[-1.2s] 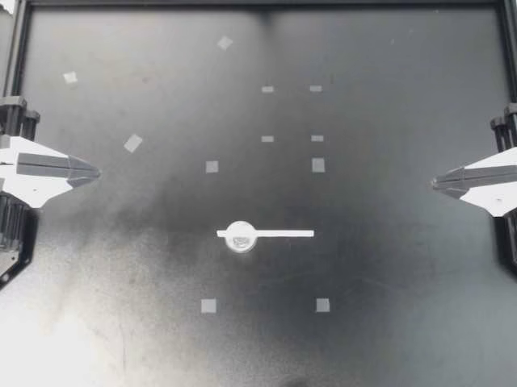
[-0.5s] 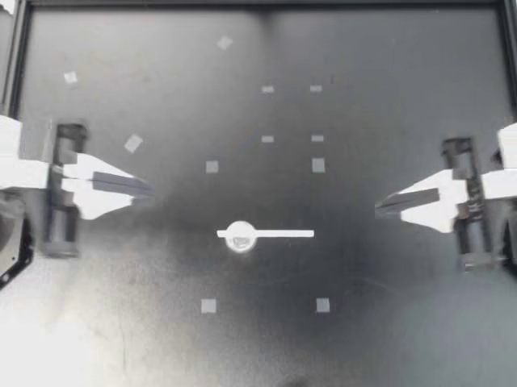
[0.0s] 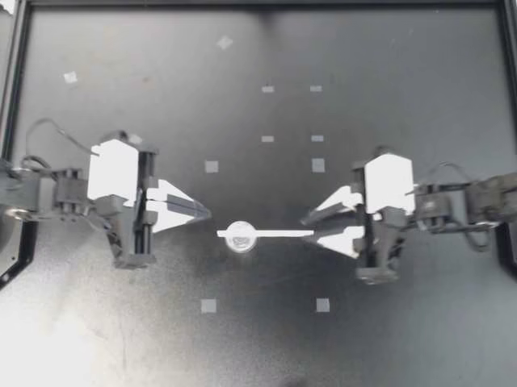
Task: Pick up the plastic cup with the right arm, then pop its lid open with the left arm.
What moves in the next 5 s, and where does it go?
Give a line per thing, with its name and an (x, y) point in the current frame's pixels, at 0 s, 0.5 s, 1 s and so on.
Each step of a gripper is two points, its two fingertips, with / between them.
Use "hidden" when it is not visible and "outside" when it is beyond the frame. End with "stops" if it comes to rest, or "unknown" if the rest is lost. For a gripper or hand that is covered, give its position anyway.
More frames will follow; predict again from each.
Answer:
clear plastic cup: (241, 238) (241, 238) (241, 238) (241, 238) (241, 238) (240, 241) (238, 242) (248, 244) (294, 224) (290, 231) (281, 237)
clear plastic lid: (241, 236) (241, 236) (241, 236) (241, 236) (238, 237) (231, 240) (229, 243) (238, 246) (289, 226) (286, 231) (277, 238)
robot's left gripper: (199, 210)/(199, 210) (215, 219)/(215, 219) (222, 229)/(222, 229) (225, 233)/(225, 233) (224, 235)/(224, 235) (221, 235)/(221, 235) (221, 235)/(221, 235) (216, 230)/(216, 230) (206, 206)/(206, 206) (237, 231)/(234, 241) (248, 224)/(238, 249)
robot's right gripper: (310, 241)/(310, 212) (280, 254)/(282, 209) (268, 257)/(270, 213) (262, 257)/(264, 213) (256, 257)/(258, 214) (251, 258)/(254, 215) (249, 257)/(250, 223) (257, 249)/(257, 232) (305, 232)/(303, 211) (303, 245)/(298, 211) (291, 252)/(286, 219)

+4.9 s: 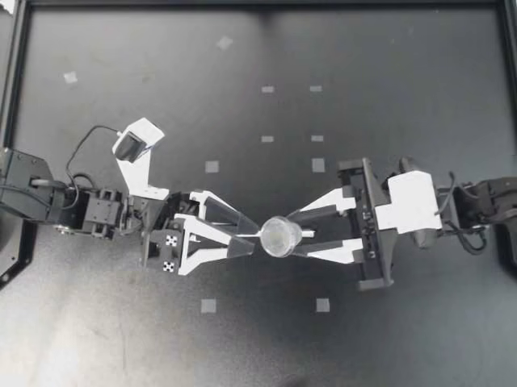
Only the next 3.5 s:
clear plastic cup: (282, 236) (278, 240) (278, 240) (293, 226) (305, 214) stops
clear plastic lid: (277, 237) (276, 242) (235, 279) stops
robot's left gripper: (246, 223)/(237, 248) (249, 223)/(238, 248) (238, 229)/(217, 257) (216, 211)/(199, 272) (203, 207)/(189, 270) stops
robot's right gripper: (295, 250)/(290, 216) (283, 250)/(280, 222) (287, 247)/(285, 224) (299, 232)/(296, 208) (307, 231)/(304, 208) stops

